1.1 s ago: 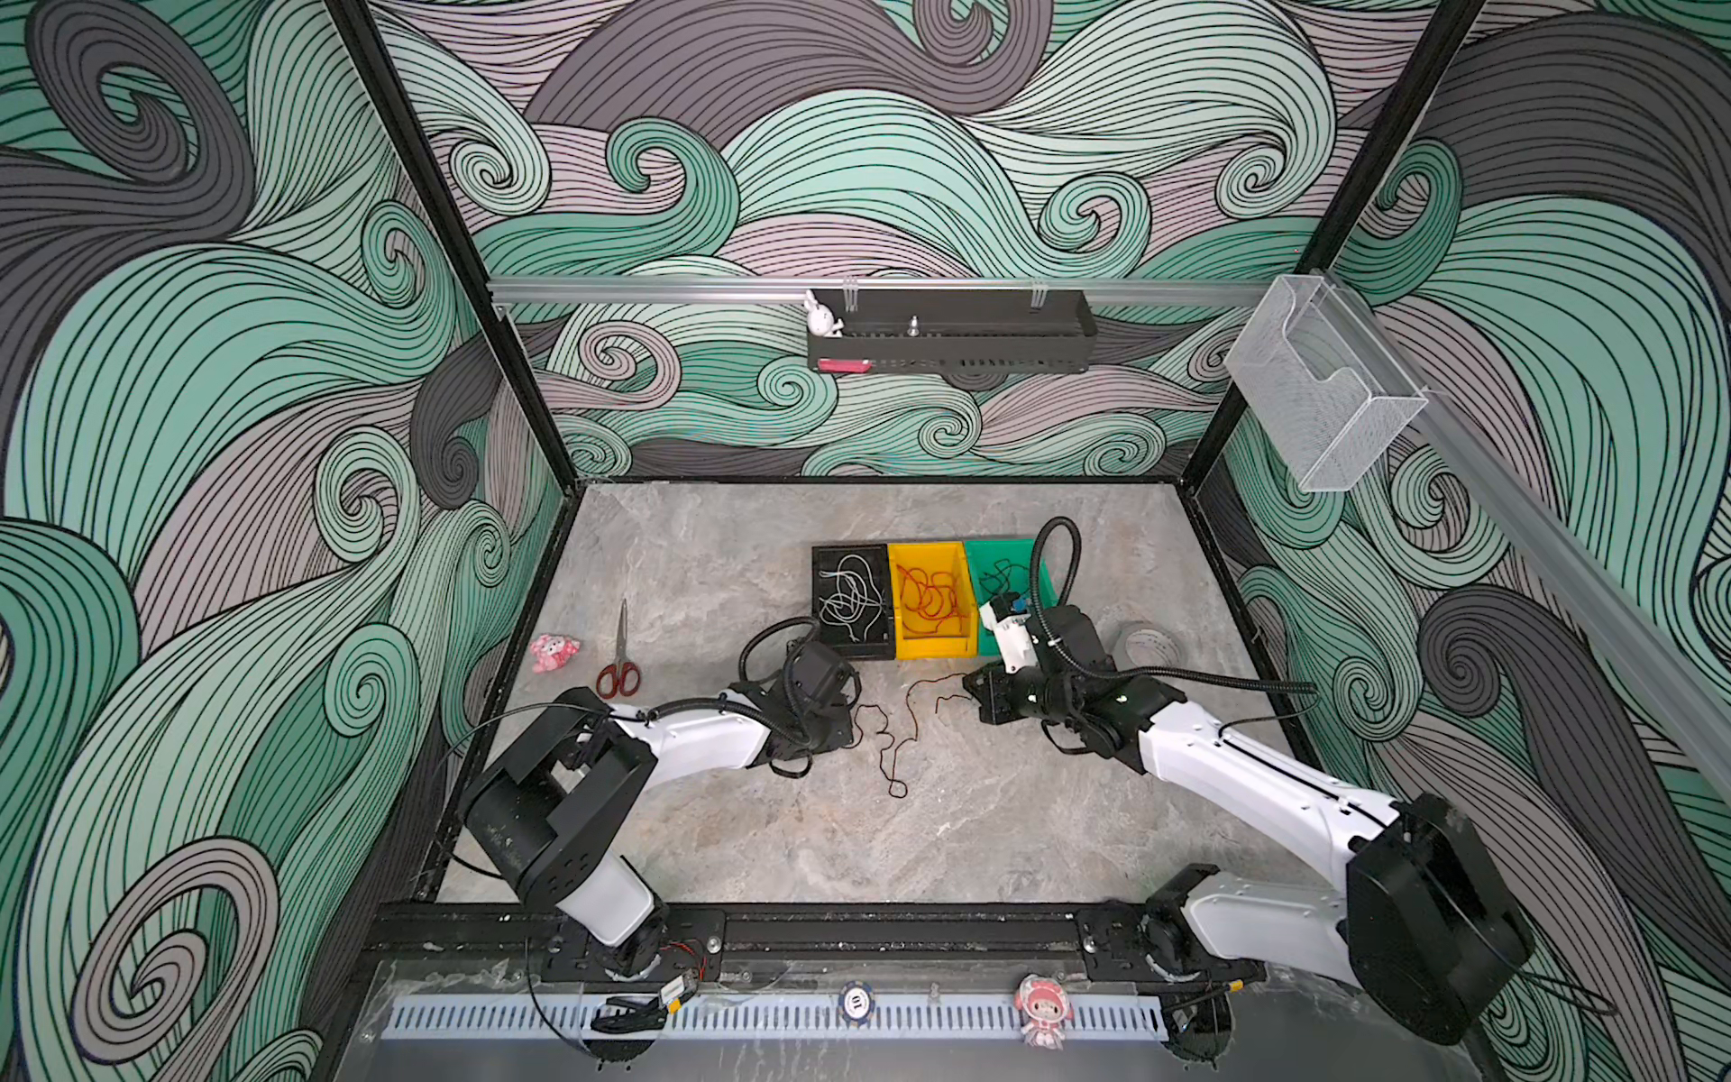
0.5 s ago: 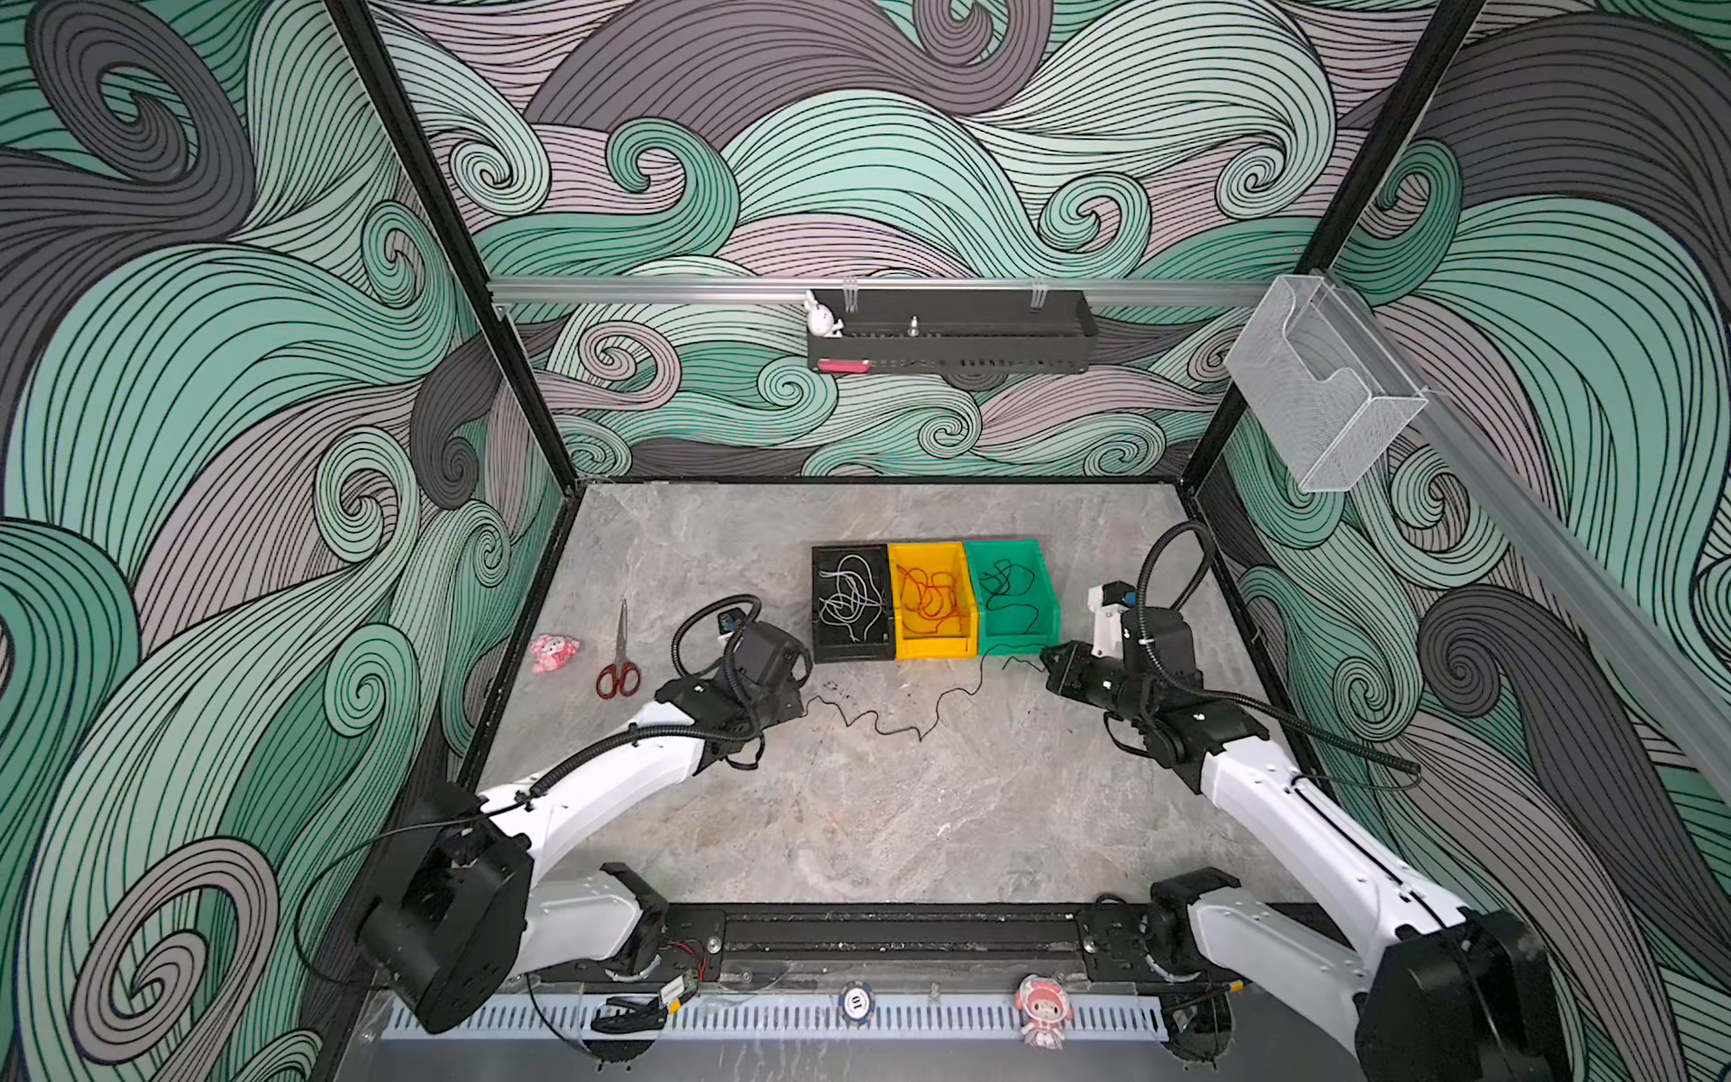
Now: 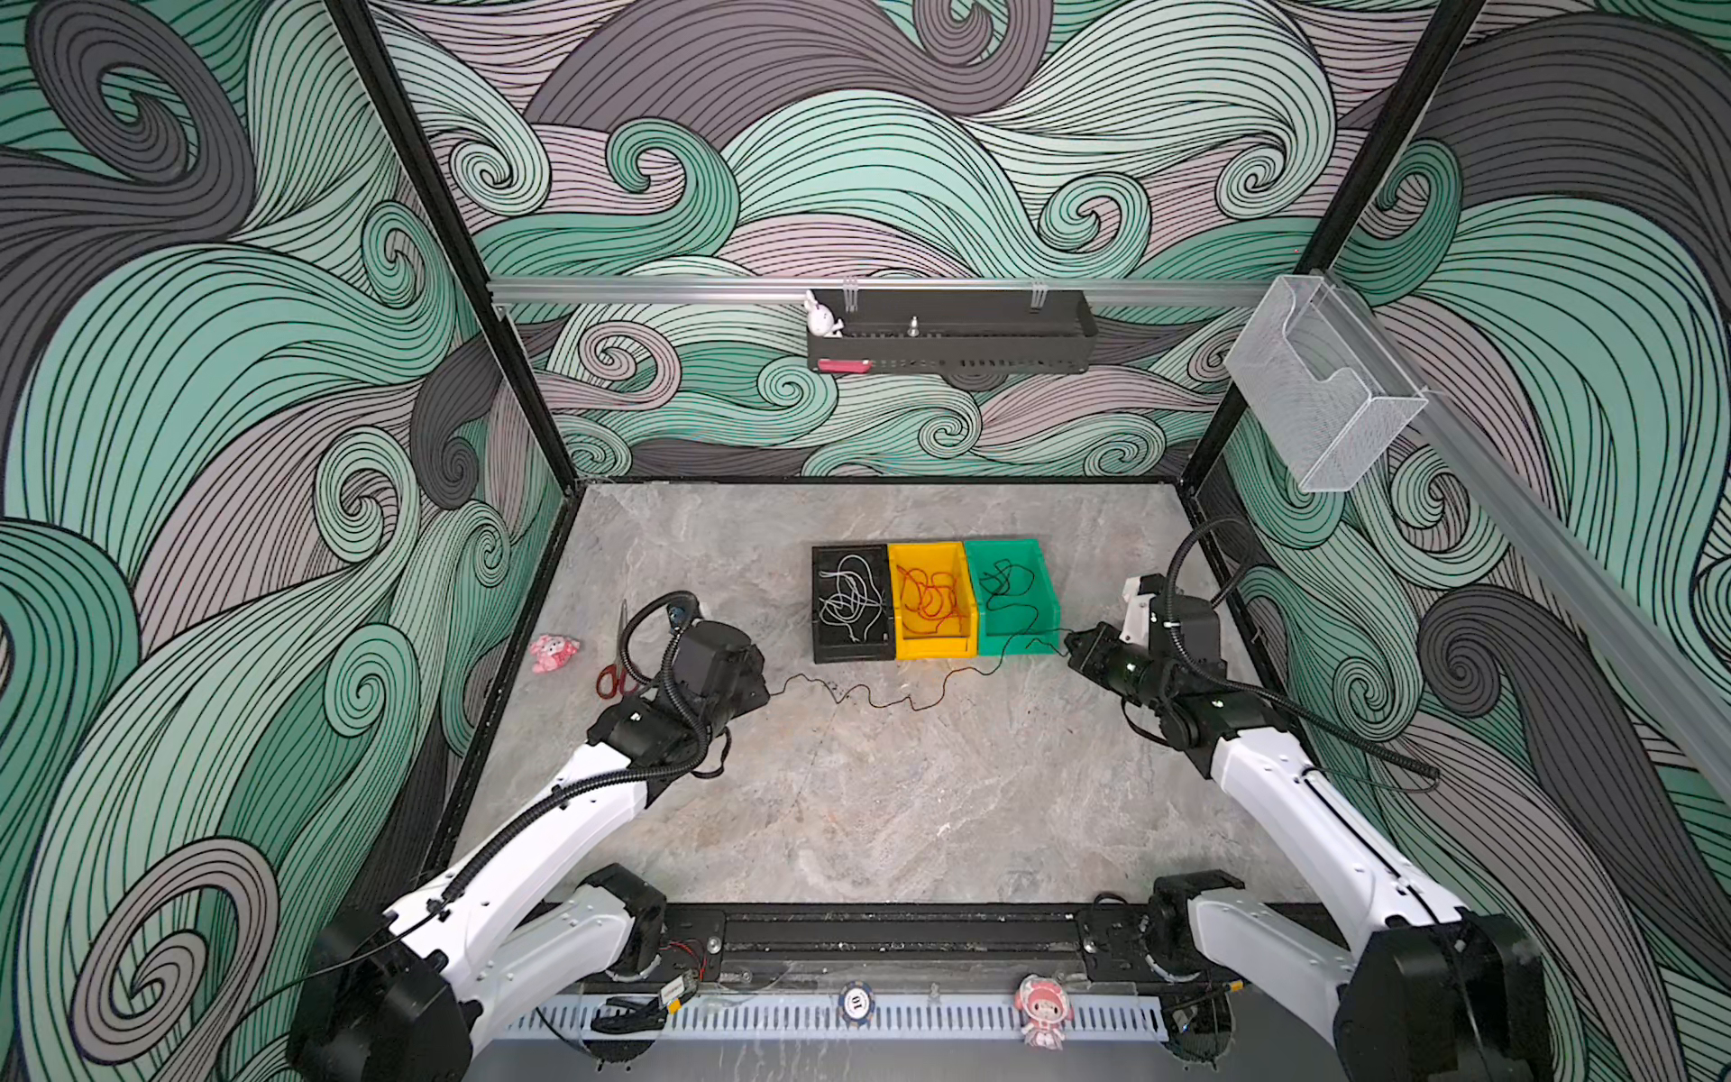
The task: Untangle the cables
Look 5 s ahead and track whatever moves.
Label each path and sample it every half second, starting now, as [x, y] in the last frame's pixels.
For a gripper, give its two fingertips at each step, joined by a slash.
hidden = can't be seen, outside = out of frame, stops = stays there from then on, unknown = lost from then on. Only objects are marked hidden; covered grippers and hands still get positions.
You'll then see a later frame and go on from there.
thin black cable: [914, 682] [947, 617] [978, 595] [1010, 573] [1041, 552] [1029, 562] [1018, 570] [1009, 566] [1009, 581] [1012, 592] [1012, 598]
robot's left gripper: [744, 669]/[745, 669] [859, 609]/[860, 609] [969, 570]/[969, 570] [1026, 576]/[1027, 576] [1017, 595]/[1035, 586] [995, 563]/[1019, 553] [915, 587]/[941, 578] [855, 601]/[881, 591] [837, 613]/[863, 601] [818, 631]/[844, 620] [794, 641]/[821, 630]
robot's right gripper: [1067, 637]/[1067, 638] [1073, 552]/[1073, 552] [1092, 474]/[1093, 475] [1099, 470]/[1100, 471] [1095, 479]/[1096, 480] [1092, 487]/[1092, 488] [1046, 521]/[1046, 522] [1033, 478]/[1034, 478] [1033, 544]/[1033, 544] [1019, 553]/[1020, 553] [1030, 590]/[1033, 590]

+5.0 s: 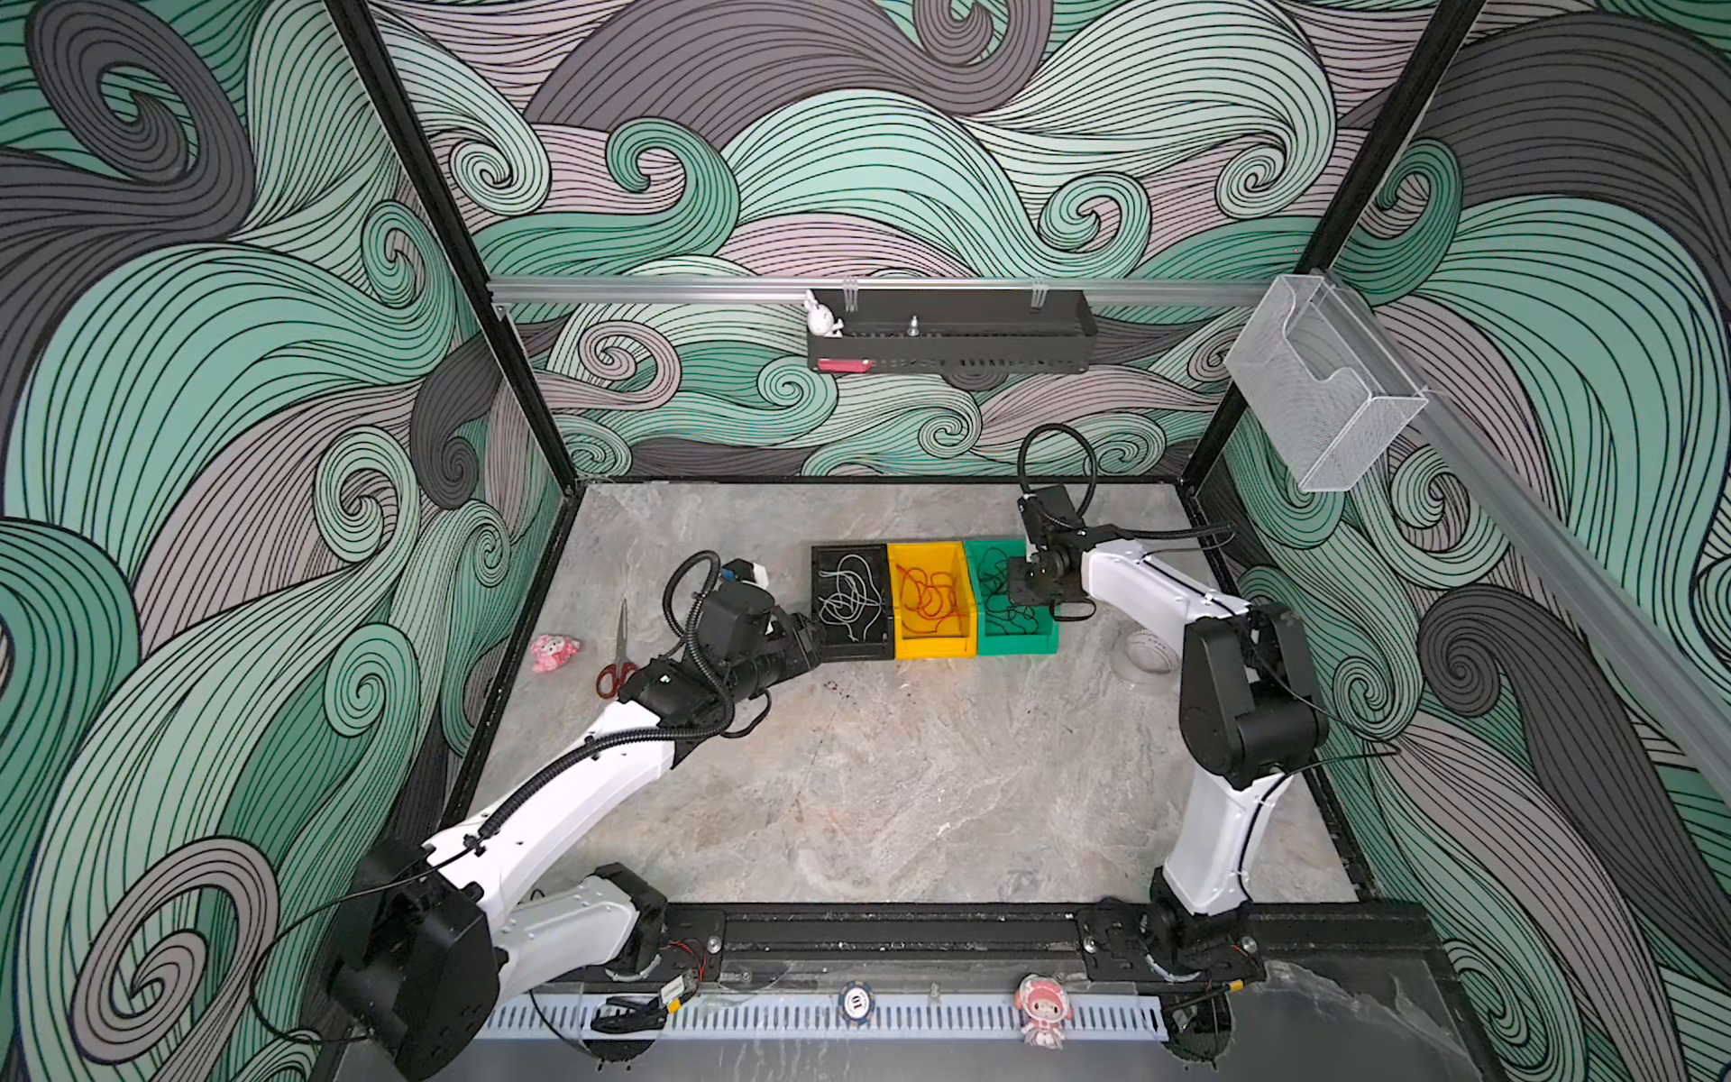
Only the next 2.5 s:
robot's left gripper: [794, 641]/[821, 630] [768, 637]/[802, 623] [657, 628]/[713, 604] [602, 663]/[662, 646] [621, 648]/[677, 636] [618, 629]/[682, 616]
robot's right gripper: [1030, 590]/[1033, 590] [1025, 570]/[1050, 572] [1083, 590]/[1132, 603] [1101, 627]/[1171, 640] [1077, 627]/[1144, 629] [1085, 620]/[1151, 627]

